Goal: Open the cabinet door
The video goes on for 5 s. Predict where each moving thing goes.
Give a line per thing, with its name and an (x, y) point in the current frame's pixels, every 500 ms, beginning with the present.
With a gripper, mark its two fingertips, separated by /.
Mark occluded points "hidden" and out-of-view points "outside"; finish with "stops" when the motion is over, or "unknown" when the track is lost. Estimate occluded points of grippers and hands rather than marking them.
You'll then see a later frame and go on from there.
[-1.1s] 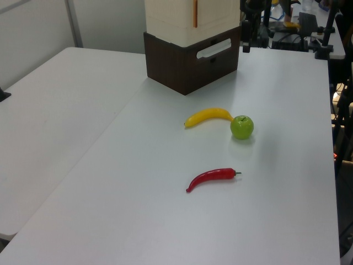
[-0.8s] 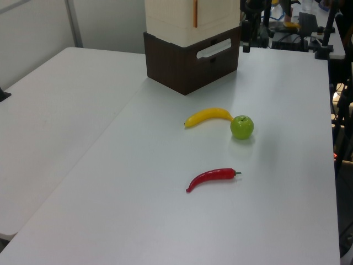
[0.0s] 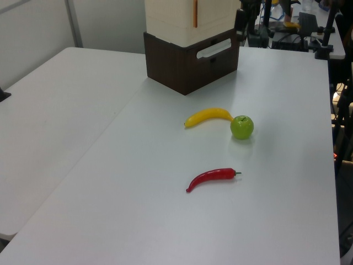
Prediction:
wooden cabinet door with handle: (213, 9) (213, 9) (213, 9) (213, 9) (213, 9) (213, 9) (214, 9) (216, 10) (217, 10) (218, 10) (220, 11)
gripper: (250, 31)/(240, 41) (230, 18)/(216, 24) (218, 13)/(201, 18) (209, 14)/(193, 19) (202, 15)/(193, 18) (198, 17)/(195, 18) (198, 17)/(196, 18) (205, 18)/(201, 20) (219, 11)/(202, 17) outside outside

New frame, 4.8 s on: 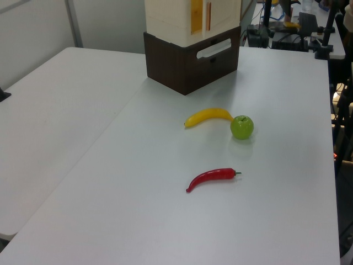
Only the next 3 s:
wooden cabinet door with handle: (219, 10) (223, 11) (231, 12) (250, 11) (267, 8) stops
gripper: outside outside outside/(204, 1) outside/(235, 3) outside/(238, 7) (238, 24)/(231, 34) (243, 47)/(236, 59)

